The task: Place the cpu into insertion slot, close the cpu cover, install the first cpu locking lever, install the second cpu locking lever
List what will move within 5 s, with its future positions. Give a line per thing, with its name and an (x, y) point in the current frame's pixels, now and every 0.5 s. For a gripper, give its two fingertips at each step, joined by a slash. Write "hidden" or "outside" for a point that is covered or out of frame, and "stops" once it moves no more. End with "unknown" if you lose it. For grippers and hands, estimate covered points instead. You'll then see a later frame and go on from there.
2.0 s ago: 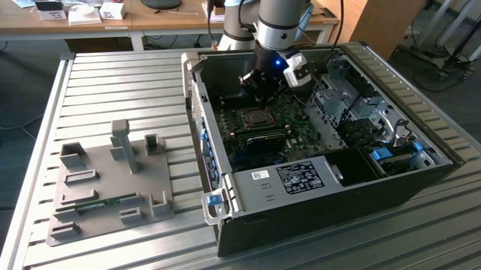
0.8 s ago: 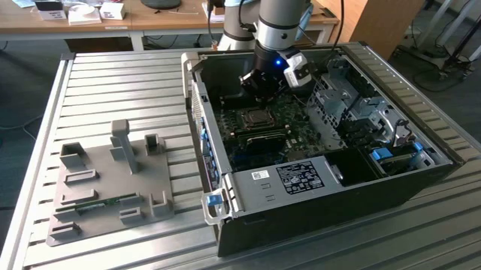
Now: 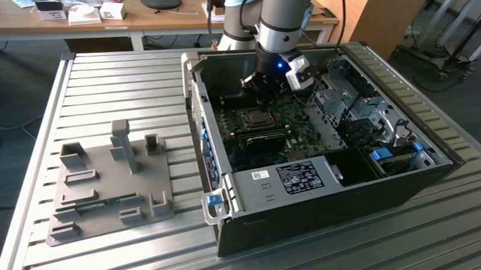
gripper: (264, 109)/(264, 109) (265, 111)/(264, 111) (264, 112)/(264, 112) (264, 112)/(263, 112) (264, 112)/(263, 112) (264, 113)/(264, 113) (264, 114)/(264, 114) (262, 115)/(261, 115) (258, 117)/(258, 117) (255, 119)/(255, 119) (254, 121)/(254, 121)

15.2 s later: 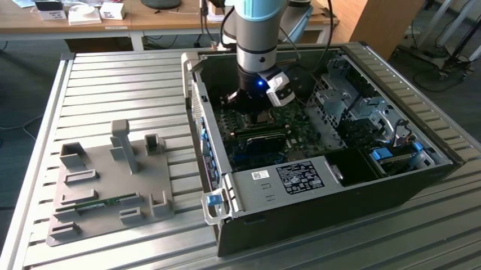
gripper: (255, 120)/(254, 120) (255, 116)/(255, 116) (257, 114)/(257, 114) (258, 113)/(258, 113) (258, 113)/(257, 113) (256, 114)/(255, 114) (256, 114)/(256, 114) (258, 114)/(258, 114) stops

